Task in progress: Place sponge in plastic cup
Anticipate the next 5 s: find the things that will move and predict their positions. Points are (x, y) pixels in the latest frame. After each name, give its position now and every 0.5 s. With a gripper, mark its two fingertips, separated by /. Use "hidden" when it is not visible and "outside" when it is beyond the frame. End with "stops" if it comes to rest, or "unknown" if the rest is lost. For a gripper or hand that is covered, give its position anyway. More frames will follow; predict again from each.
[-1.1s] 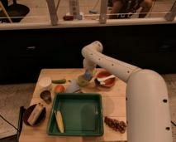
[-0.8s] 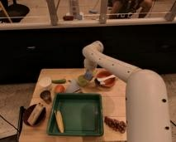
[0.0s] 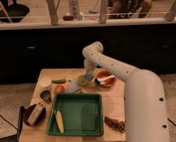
blue sponge: (89, 76) (88, 76) (85, 76) (83, 77) stops
robot's right gripper: (89, 74)/(88, 73) (88, 74)/(88, 74) (85, 75)/(84, 74) (83, 76)/(81, 74) (87, 79)/(76, 72) (88, 79)/(74, 71) stops

